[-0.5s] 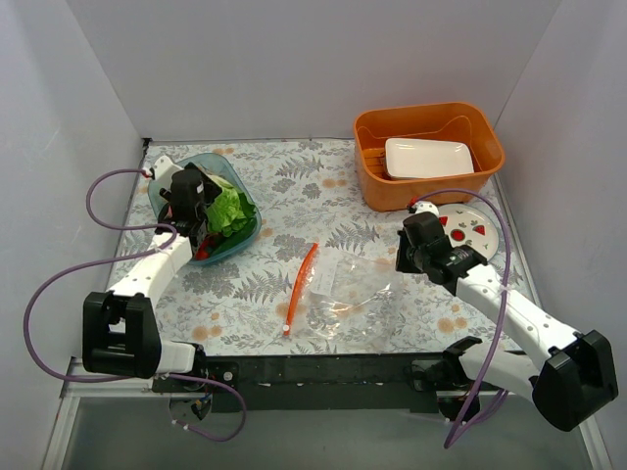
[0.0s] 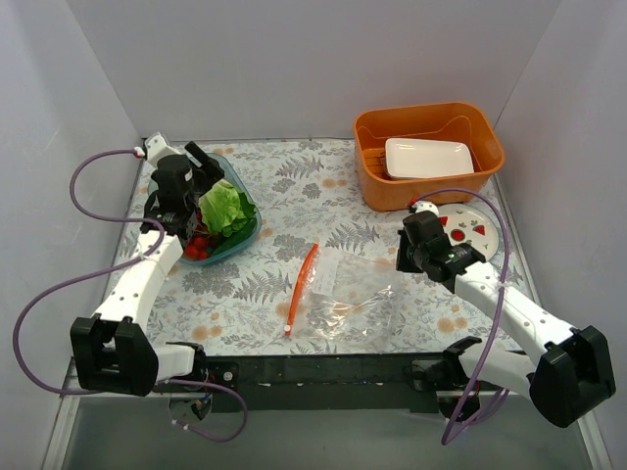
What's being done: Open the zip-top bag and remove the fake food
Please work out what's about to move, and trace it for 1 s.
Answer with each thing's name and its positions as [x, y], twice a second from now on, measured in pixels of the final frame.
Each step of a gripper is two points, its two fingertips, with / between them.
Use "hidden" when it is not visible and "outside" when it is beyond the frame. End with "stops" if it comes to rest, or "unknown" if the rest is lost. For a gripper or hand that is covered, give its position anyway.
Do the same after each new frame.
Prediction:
robot's left gripper: [195, 177]/[216, 161] [291, 221]/[319, 217] [295, 251]/[326, 249]
robot's right gripper: [400, 260]/[400, 260] [403, 256]/[420, 259] [395, 250]/[425, 254]

